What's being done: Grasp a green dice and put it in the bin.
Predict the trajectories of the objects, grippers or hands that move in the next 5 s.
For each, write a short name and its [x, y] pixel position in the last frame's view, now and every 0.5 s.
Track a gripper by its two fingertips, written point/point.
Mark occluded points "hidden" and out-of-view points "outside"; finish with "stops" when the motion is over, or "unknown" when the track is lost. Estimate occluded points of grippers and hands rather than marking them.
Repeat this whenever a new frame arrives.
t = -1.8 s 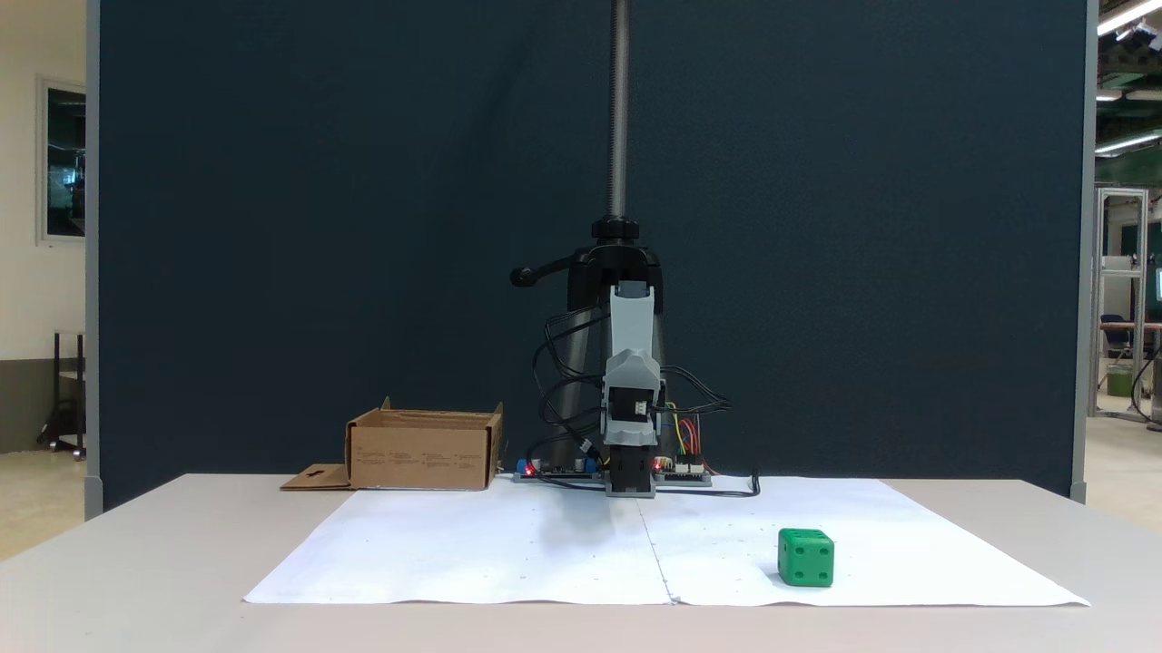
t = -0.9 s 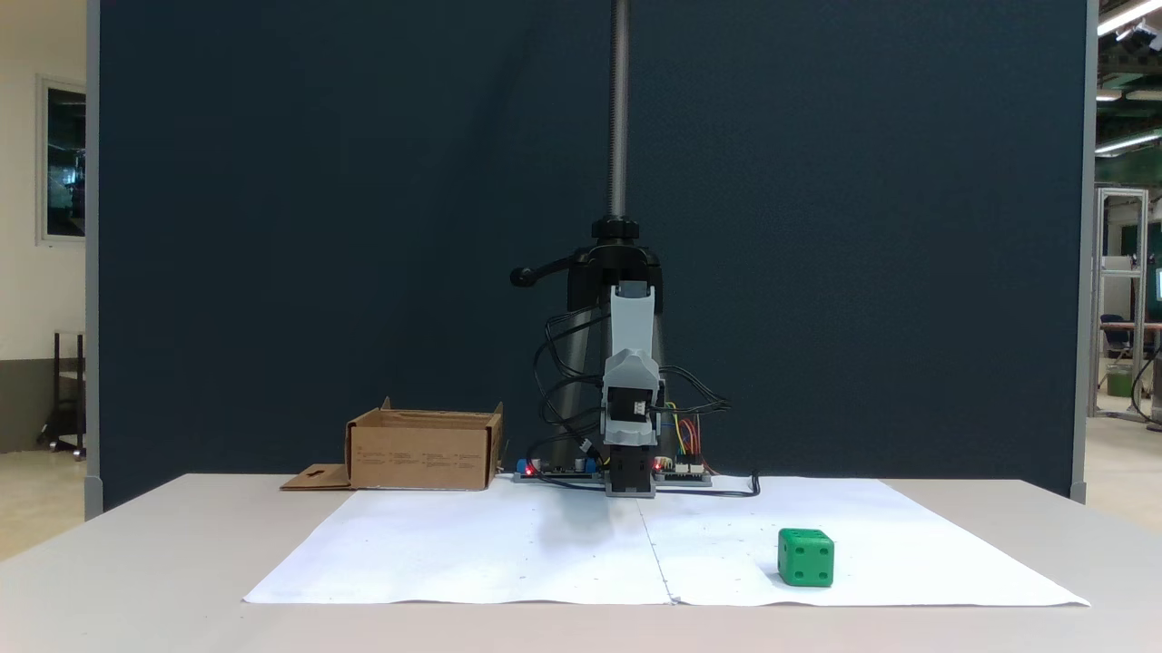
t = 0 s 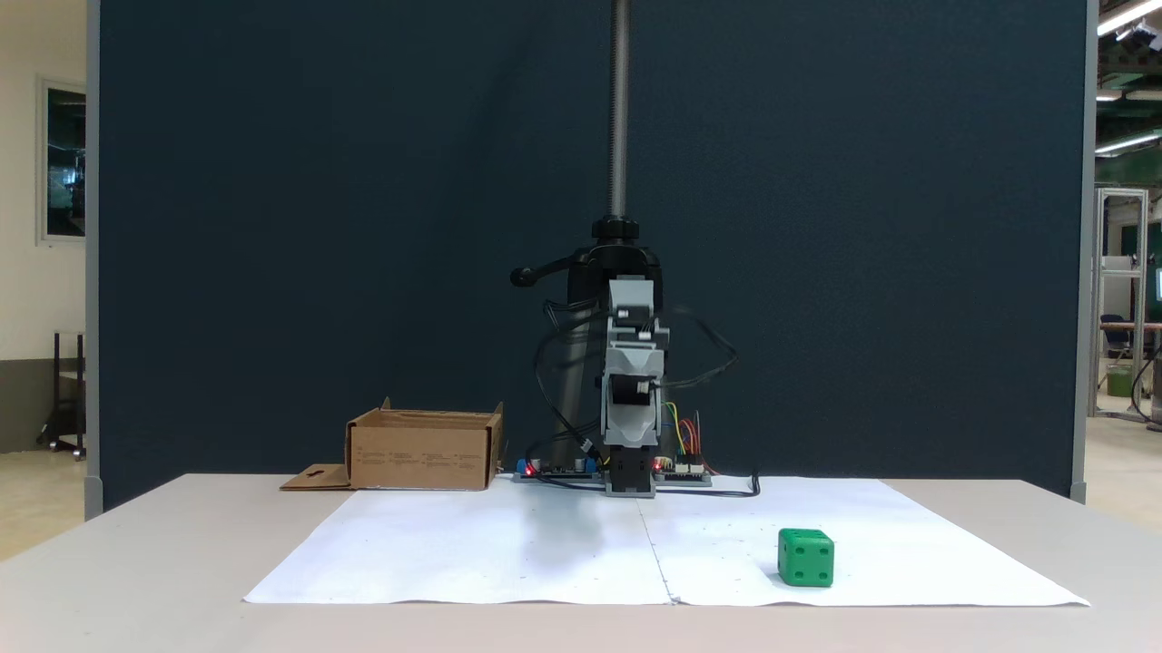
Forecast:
gripper: [643, 351]/[640, 406] [651, 343]/[647, 388] [688, 437]/[683, 440] [711, 473]/[712, 471] [755, 514]/[748, 509] [786, 527]/[776, 523] [817, 547]/[801, 540] [835, 558]/[816, 550] [840, 576]/[820, 566] [838, 582]/[819, 571] [840, 590]/[822, 578]

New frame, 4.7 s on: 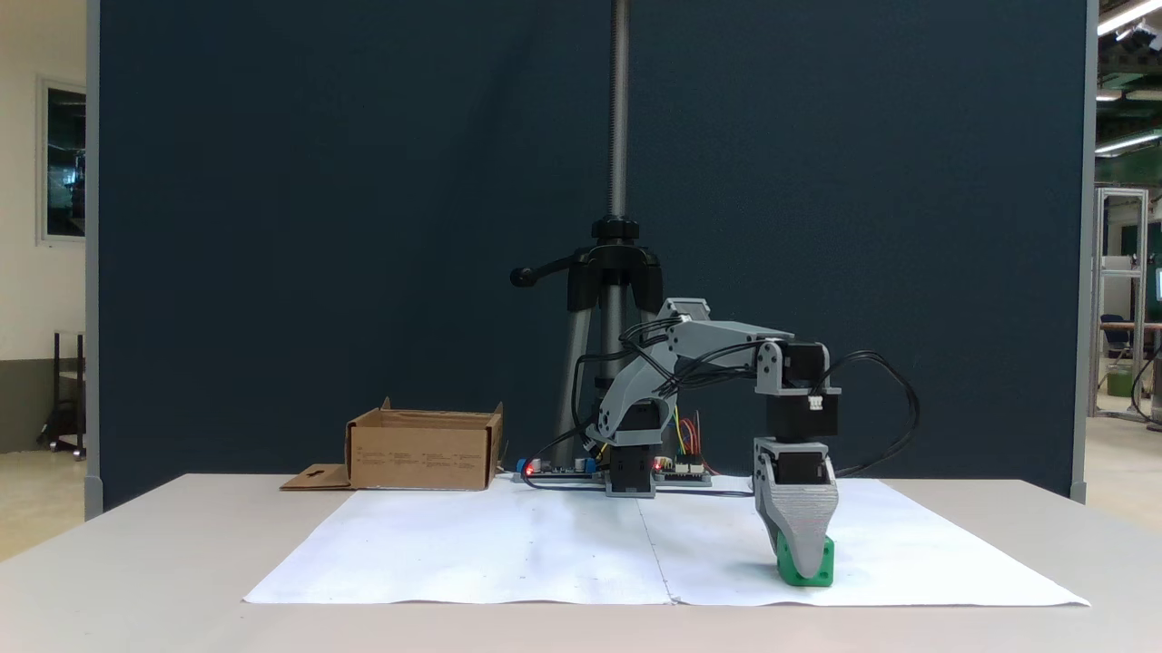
green dice: [806, 557] [802, 553] [801, 552] [762, 529] [588, 423] [455, 362] [452, 375] [449, 388] [447, 399] hidden hidden
gripper: [837, 583]/[819, 573] [837, 589]/[822, 580] [839, 587]/[827, 580] [824, 588]/[815, 581] [576, 437]/[595, 447] [382, 348]/[408, 365] [352, 339]/[373, 354] [380, 355]/[400, 367] [406, 399]/[428, 406] [397, 393]/[418, 402] [377, 381]/[418, 400]

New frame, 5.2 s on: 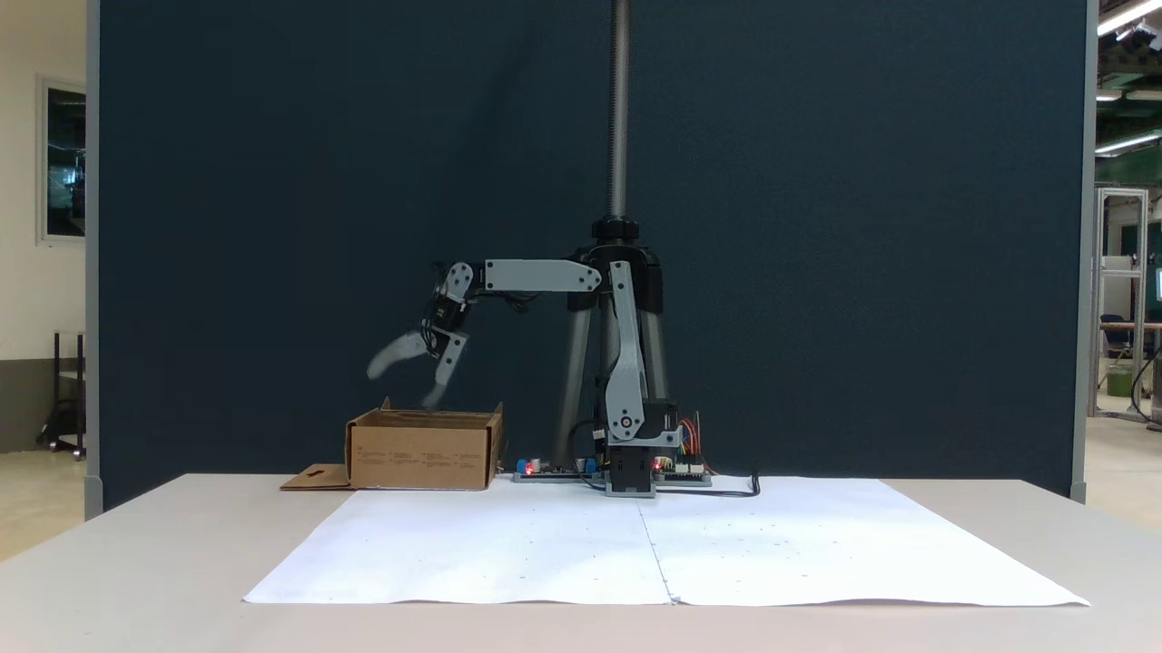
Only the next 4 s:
gripper: [360, 364]/[398, 388] [328, 232]/[347, 287] [577, 320]/[581, 378] [637, 435]/[634, 480] [644, 412]/[640, 467] [649, 353]/[647, 414] [648, 335]/[645, 396] [642, 335]/[640, 396] [637, 335]/[635, 396]

